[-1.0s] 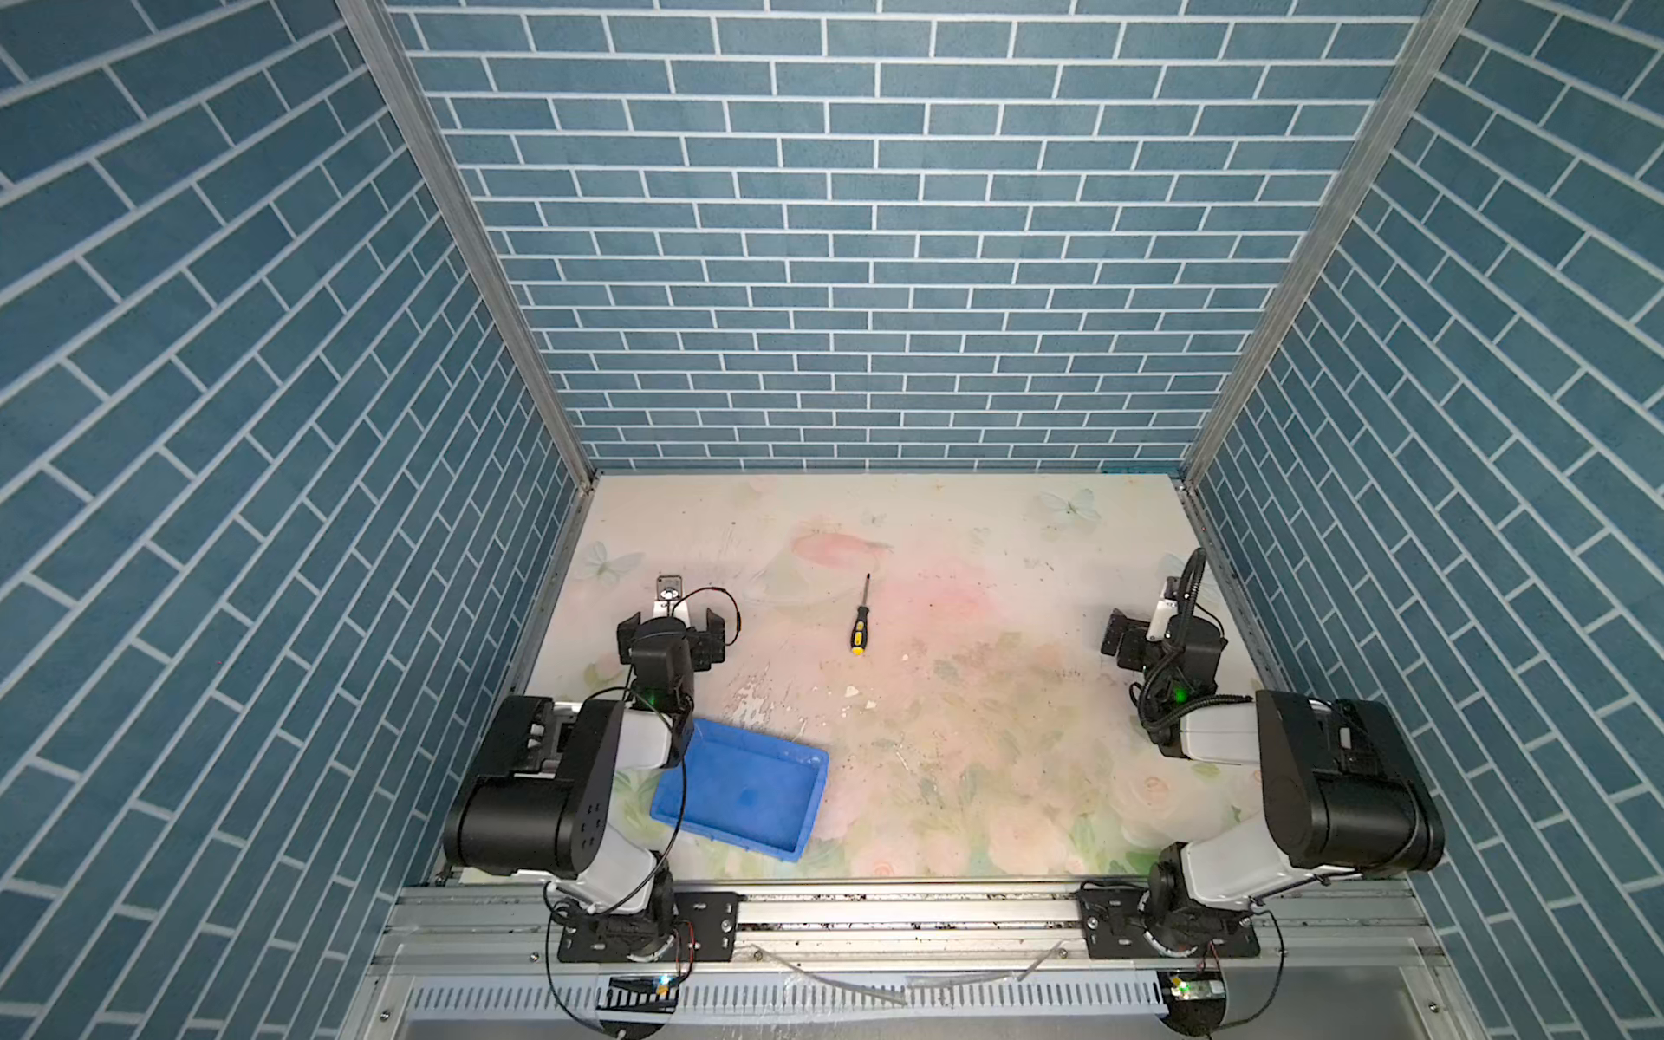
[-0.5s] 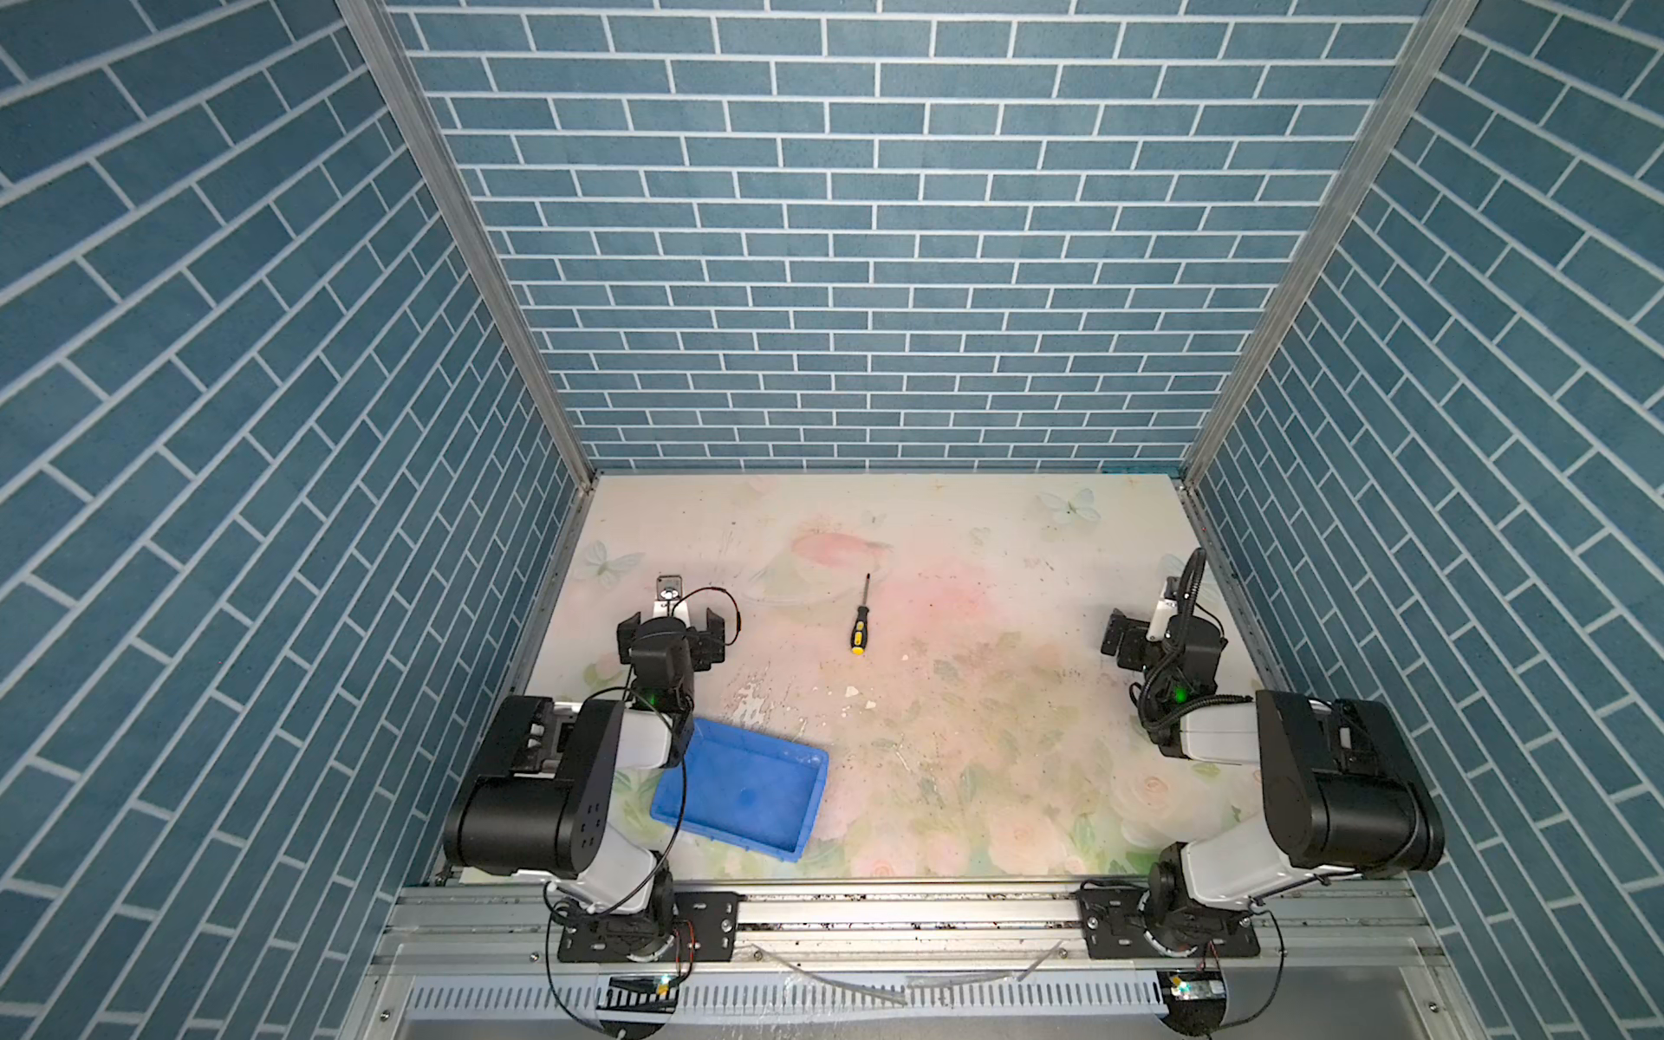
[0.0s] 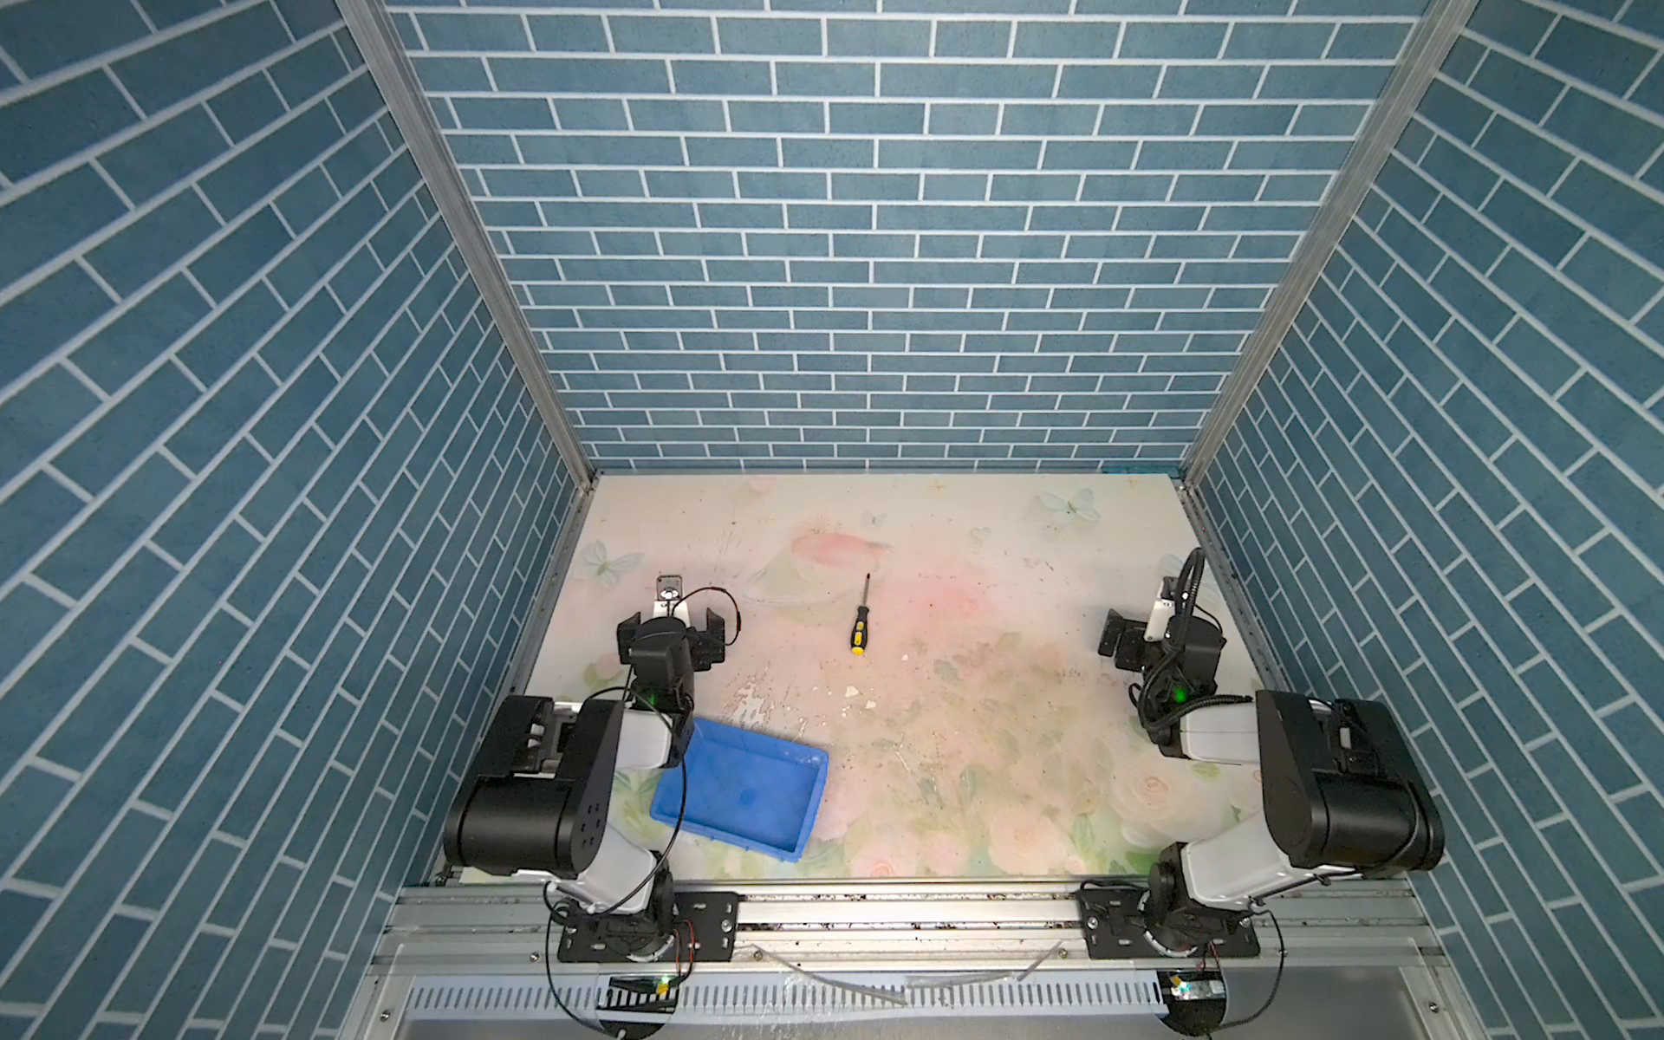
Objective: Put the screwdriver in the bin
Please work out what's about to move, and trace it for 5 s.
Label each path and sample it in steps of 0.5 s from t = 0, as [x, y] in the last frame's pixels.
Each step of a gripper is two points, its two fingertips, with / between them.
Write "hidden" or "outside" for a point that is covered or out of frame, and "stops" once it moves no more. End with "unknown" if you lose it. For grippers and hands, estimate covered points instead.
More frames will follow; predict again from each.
black and yellow screwdriver: [861, 616] [861, 616] [861, 616] [861, 616] [861, 616] [861, 616] [858, 616] [853, 606] hidden hidden [741, 757]
left gripper: [637, 614]/[710, 608] [636, 586]/[714, 581] [730, 563]/[810, 563] [819, 582]/[876, 582] [835, 614]/[889, 619] [842, 619]/[887, 624] [849, 621]/[871, 624] [811, 623]/[828, 627] [746, 655]/[758, 664] [738, 713]/[743, 726] [763, 760]/[758, 773]
right gripper: [1100, 650]/[1113, 611] [1097, 644]/[1106, 596] [1060, 669]/[1051, 611] [1024, 705]/[991, 647] [998, 718]/[957, 666] [993, 720]/[954, 668] [993, 720]/[954, 666] [975, 716]/[929, 660] [940, 715]/[887, 663] [931, 725]/[874, 678] [936, 733]/[876, 692]

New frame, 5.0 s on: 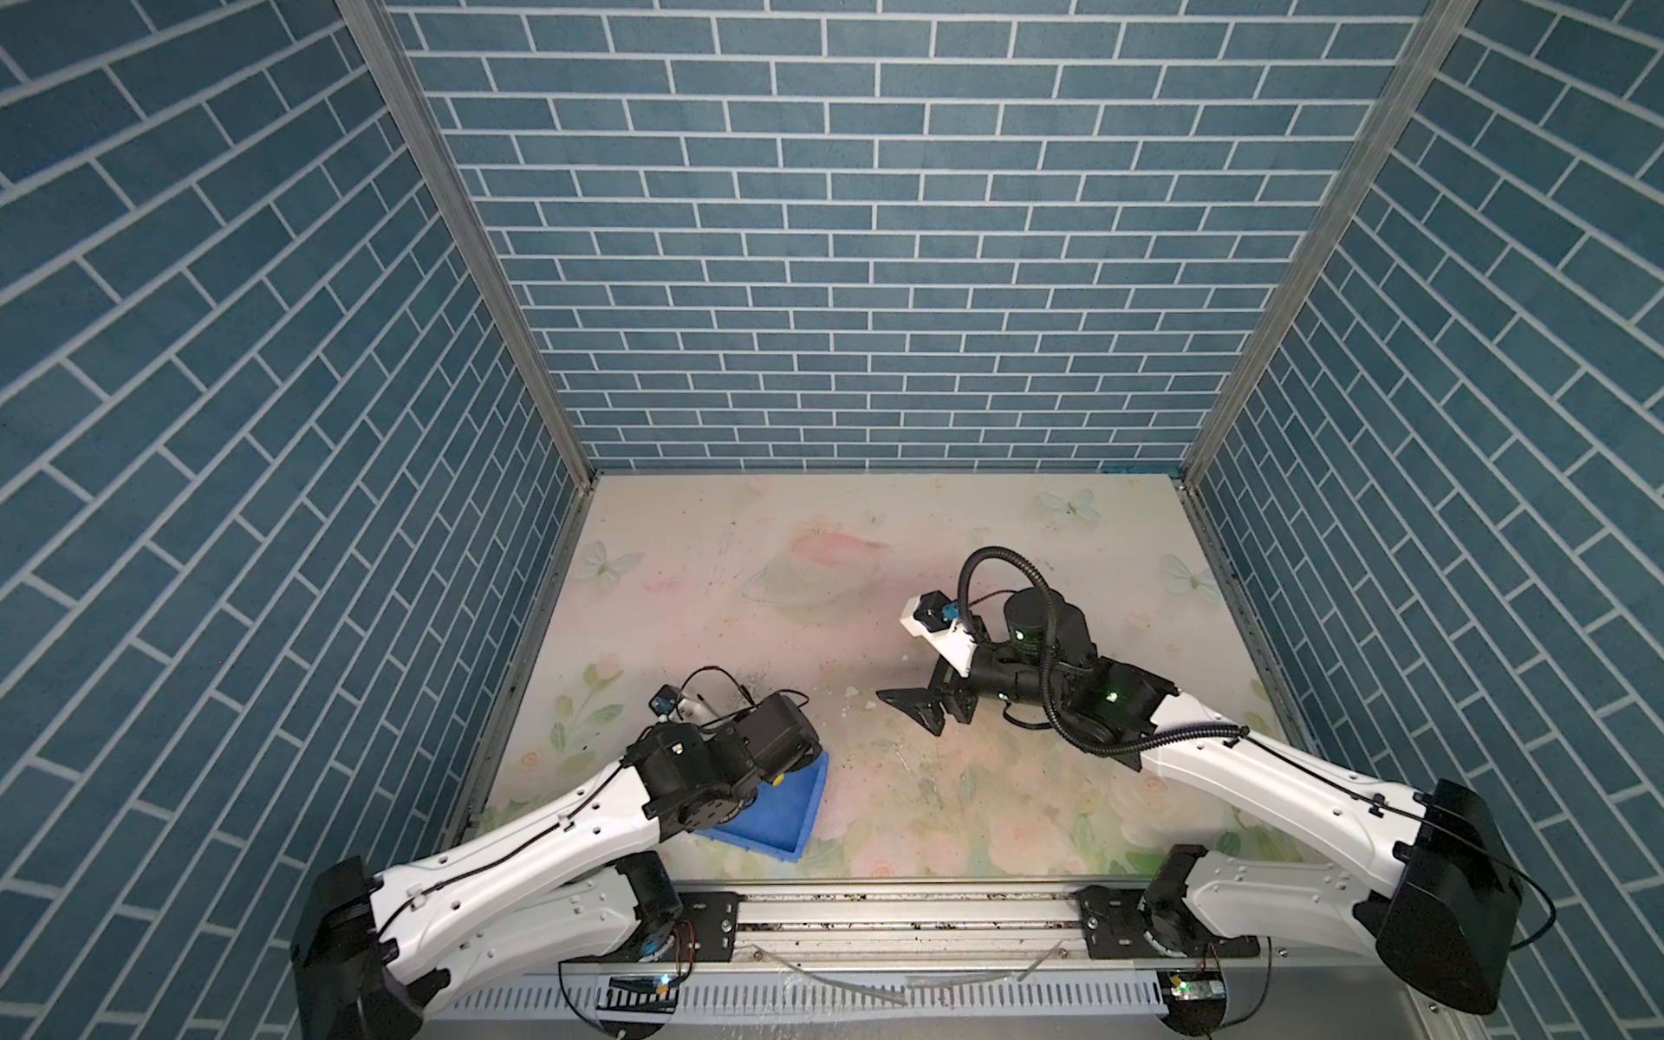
left gripper: [762, 759]/[757, 772] [776, 771]/[769, 786] [779, 766]/[767, 792] [778, 733]/[754, 777] [731, 633]/[792, 652] [675, 573]/[755, 568] [636, 629]/[709, 624] [632, 612]/[705, 607] stops
right gripper: [936, 733]/[876, 692] [936, 733]/[876, 692] [936, 733]/[876, 692] [938, 731]/[878, 687] [966, 699]/[919, 644] [1050, 652]/[1038, 597] [1097, 664]/[1108, 623] stops

